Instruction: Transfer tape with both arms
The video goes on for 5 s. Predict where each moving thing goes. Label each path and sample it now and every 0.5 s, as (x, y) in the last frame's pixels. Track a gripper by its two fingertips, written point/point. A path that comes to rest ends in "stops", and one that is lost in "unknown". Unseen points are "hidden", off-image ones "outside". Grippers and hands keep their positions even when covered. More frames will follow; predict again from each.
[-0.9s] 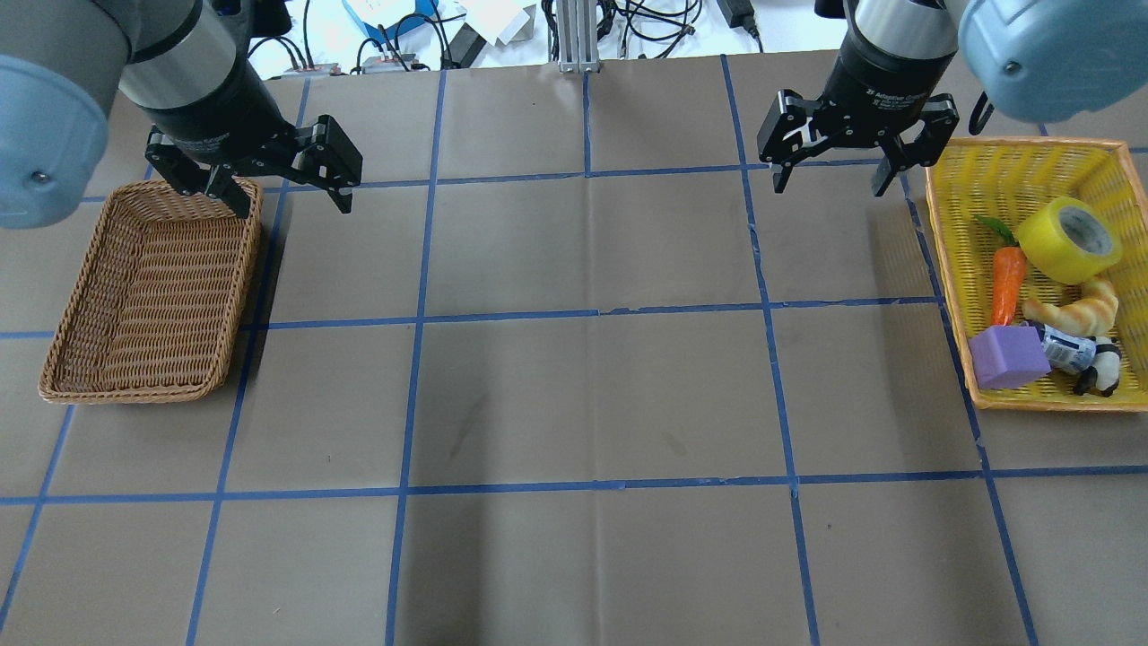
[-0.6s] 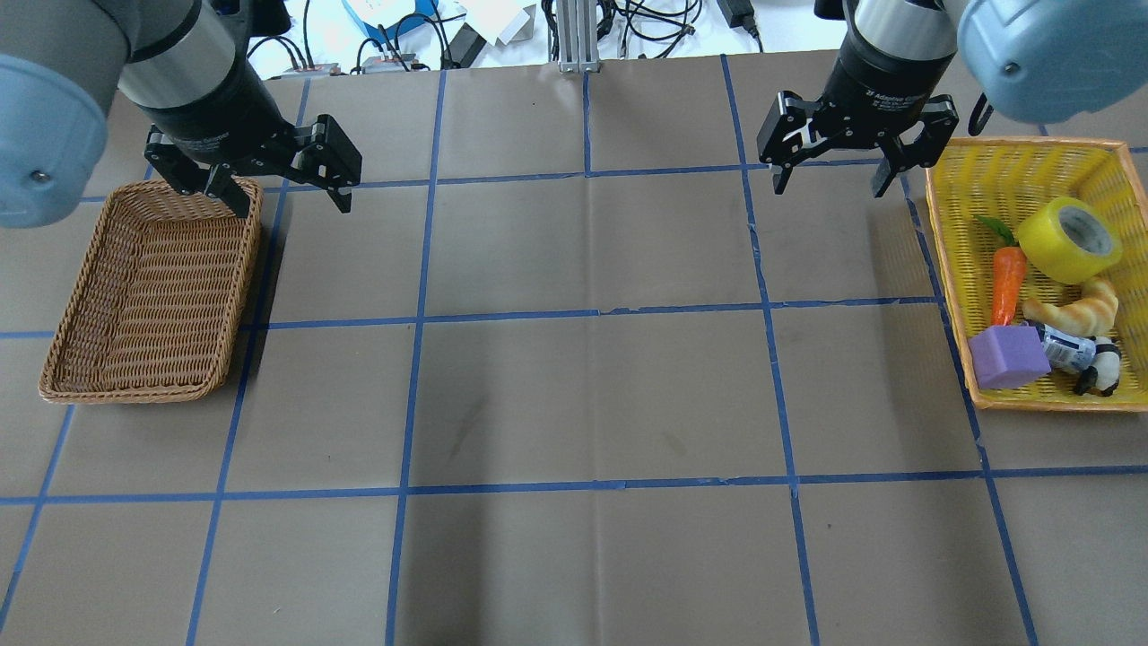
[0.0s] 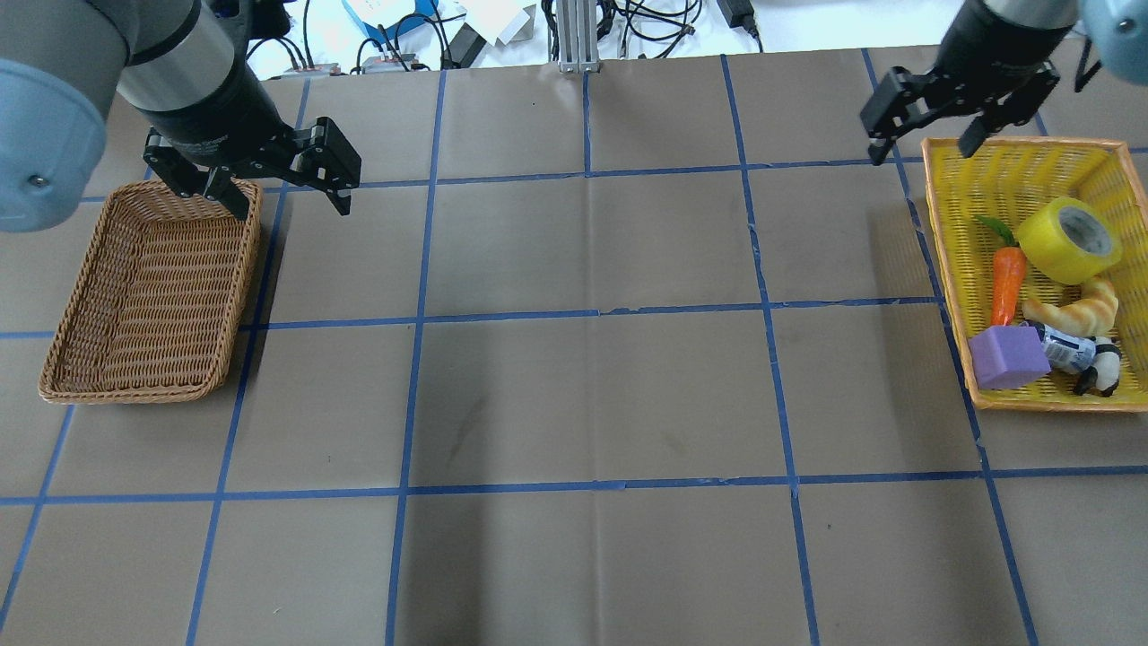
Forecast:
yellow tape roll: (1069, 239) (1069, 239) (1069, 239) (1070, 237) (1079, 213) (923, 192) (779, 253) (635, 315) (538, 357) stops
robot's left gripper: (250, 211)/(343, 206) (250, 211)/(344, 207) (250, 211)/(344, 207) (251, 212)/(344, 207) (251, 212)/(344, 208) (251, 213)/(345, 209) (252, 212)/(345, 208) (252, 216)/(346, 212) (275, 228)/(365, 225) (381, 311)/(460, 308) (454, 343)/(521, 345)
robot's right gripper: (876, 159)/(960, 152) (1011, 190)/(1070, 187) (1029, 222)/(1080, 219) (1036, 241)/(1067, 239) (1056, 216)/(1069, 214) (877, 186)/(894, 185) (650, 261)/(667, 263) (517, 325)/(534, 330) (549, 245)/(618, 267) (731, 174)/(815, 186) (759, 187)/(845, 194)

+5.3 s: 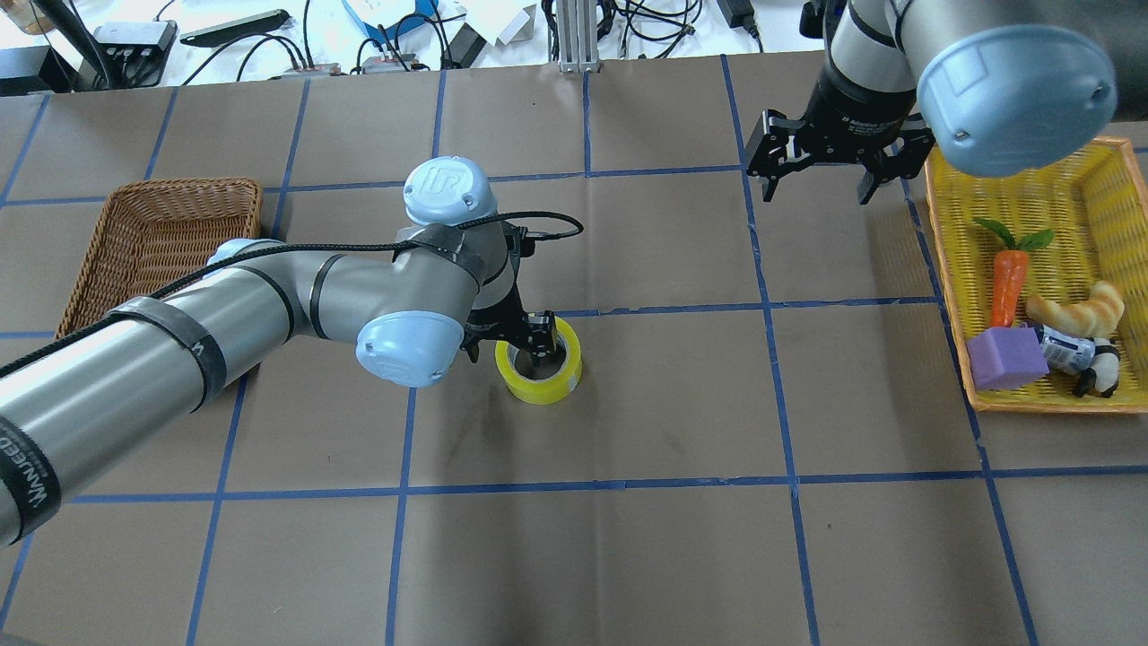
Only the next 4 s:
yellow tape roll: (538, 357) (536, 352) (504, 311) (338, 234) (202, 249) (163, 284) stops
robot's left gripper: (474, 354)/(534, 358) (497, 361)/(520, 365) (471, 313)/(486, 315) (293, 229)/(310, 231) (135, 235)/(150, 239) (97, 267)/(132, 273) (106, 227)/(178, 229) (217, 198)/(307, 194) (291, 211)/(382, 210)

